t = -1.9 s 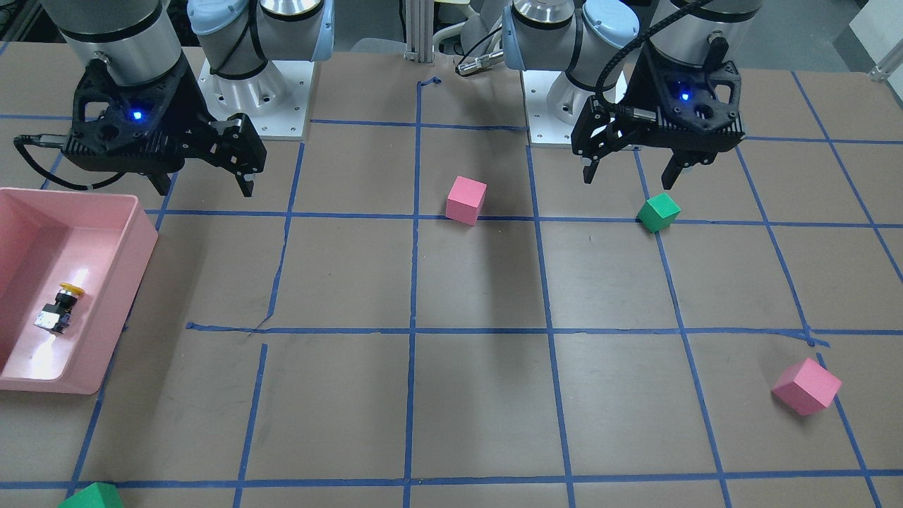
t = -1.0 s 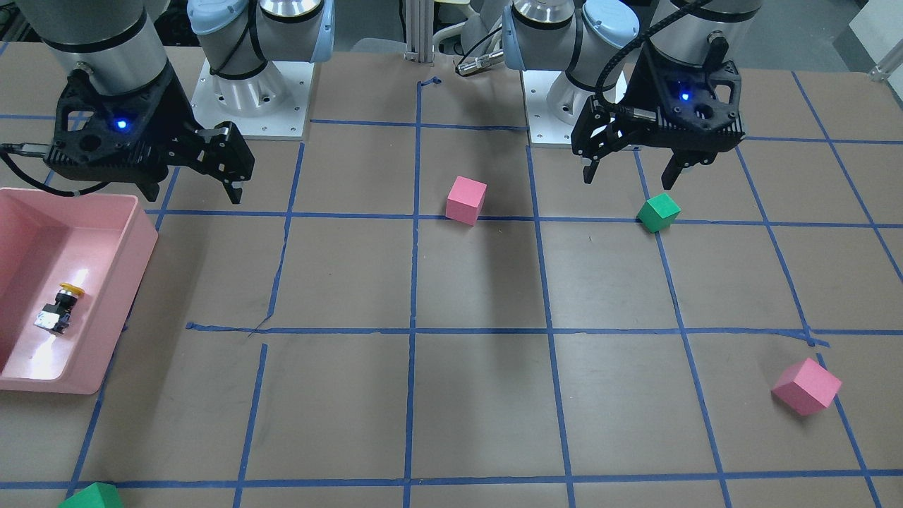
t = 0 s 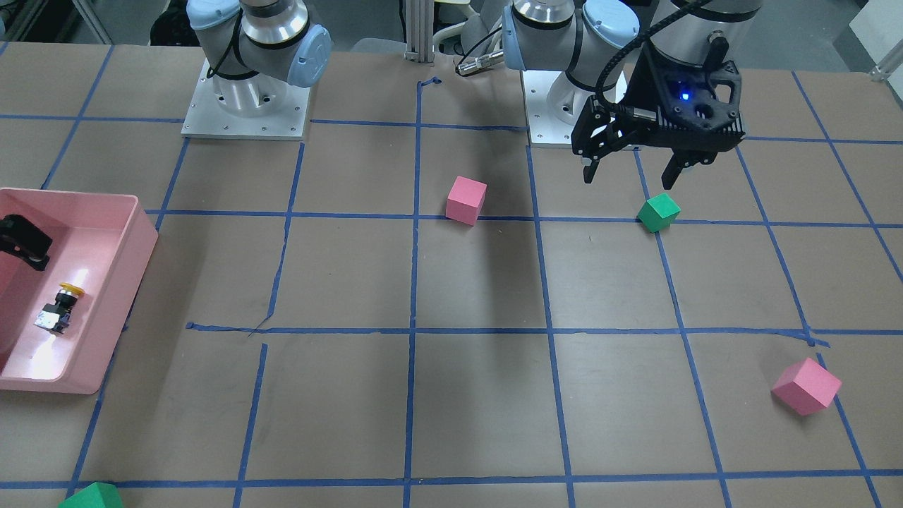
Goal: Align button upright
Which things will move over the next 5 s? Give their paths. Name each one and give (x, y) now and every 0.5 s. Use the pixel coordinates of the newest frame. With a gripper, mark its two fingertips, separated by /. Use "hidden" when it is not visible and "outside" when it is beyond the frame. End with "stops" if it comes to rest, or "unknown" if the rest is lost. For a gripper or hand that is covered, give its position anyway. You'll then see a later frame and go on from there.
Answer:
yellow-capped push button: (59, 309) (59, 309) (59, 309) (59, 309) (59, 309) (59, 309) (59, 309) (59, 309) (59, 309) (47, 306) (28, 301)
robot's right gripper: (53, 267)/outside (69, 286)/(13, 279) (80, 292)/(28, 287) (84, 296)/(32, 292) (87, 306)/(35, 302) (91, 309)/(40, 306) (94, 308)/(43, 305) (100, 304)/(50, 301) (103, 303)/(57, 301) (90, 305)/(63, 305) (76, 308)/(52, 308)

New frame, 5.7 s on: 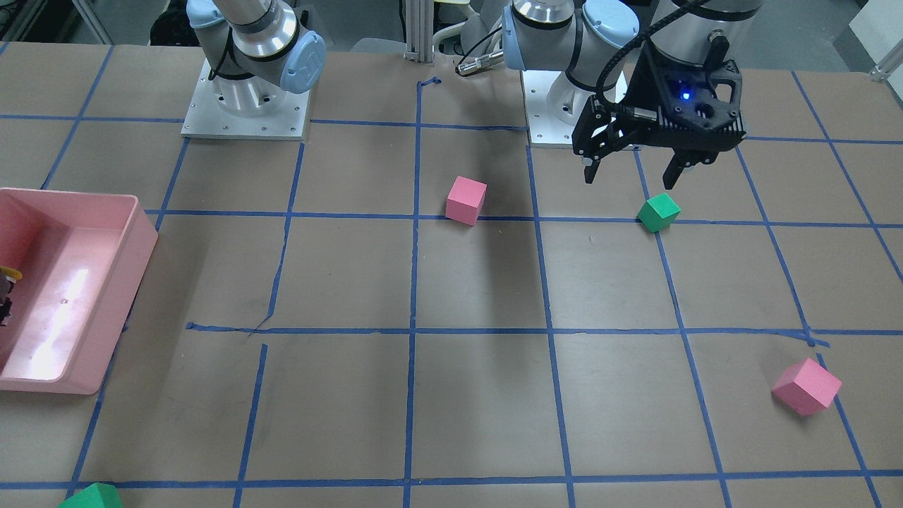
yellow-capped push button: (3, 294) hidden hidden hidden hidden hidden hidden hidden hidden (420, 312) (420, 312)
robot's right gripper: (28, 305)/(0, 306) (93, 314)/(63, 317) (276, 323)/(248, 324) (412, 317)/(387, 318) (437, 306)/(414, 308) (437, 302)/(415, 302) (437, 300)/(415, 301) (438, 302)/(416, 303) (444, 299)/(408, 302) (390, 295)/(333, 303) (278, 218)/(209, 226)

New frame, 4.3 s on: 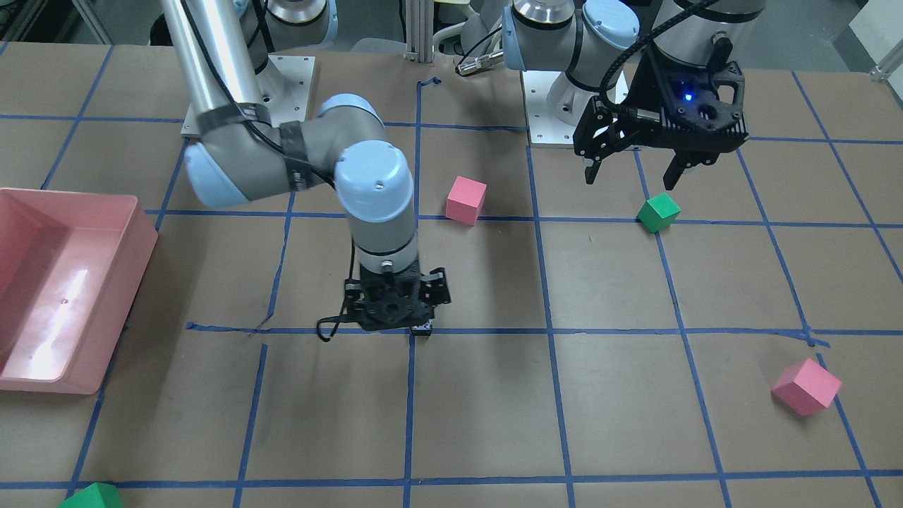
yellow-capped push button: (420, 312) (420, 312) (420, 312) (420, 312) (420, 312) (420, 312) (420, 312) (420, 312) (430, 321) (441, 331) (430, 323)
robot's left gripper: (669, 179)/(593, 176) (671, 181)/(594, 178) (626, 190)/(555, 188) (534, 232)/(473, 230) (496, 256)/(442, 255) (472, 274)/(422, 275) (456, 279)/(408, 279) (448, 280)/(409, 279) (440, 285)/(418, 284) (458, 304)/(434, 305) (438, 284)/(416, 292)
robot's right gripper: (432, 299)/(379, 305) (312, 255)/(249, 264) (252, 188)/(177, 195) (244, 210)/(165, 216) (244, 221)/(166, 227) (250, 221)/(173, 228) (255, 224)/(179, 231) stops

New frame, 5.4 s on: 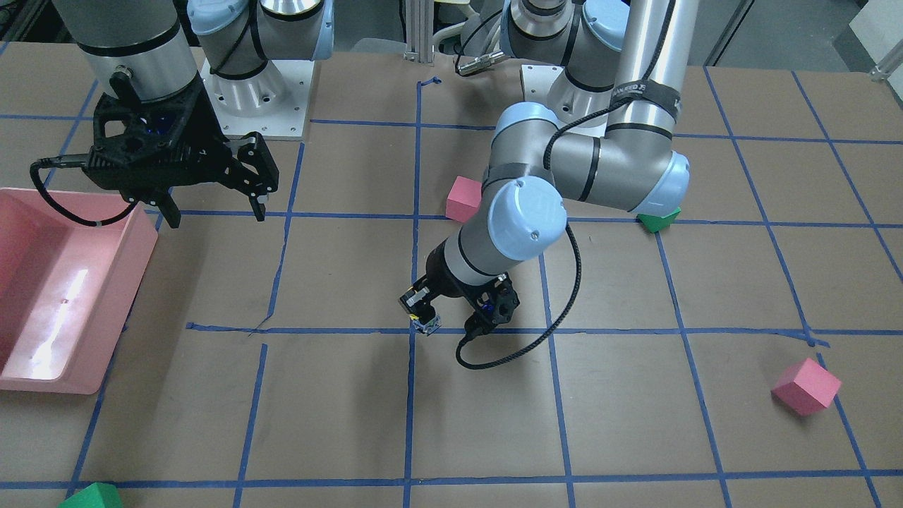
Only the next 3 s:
robot's left gripper: (427, 275)/(410, 290) (416, 281)/(404, 300) (418, 285)/(407, 303) (436, 284)/(413, 321) (489, 256)/(449, 291) (588, 206)/(525, 223) (636, 193)/(559, 192)

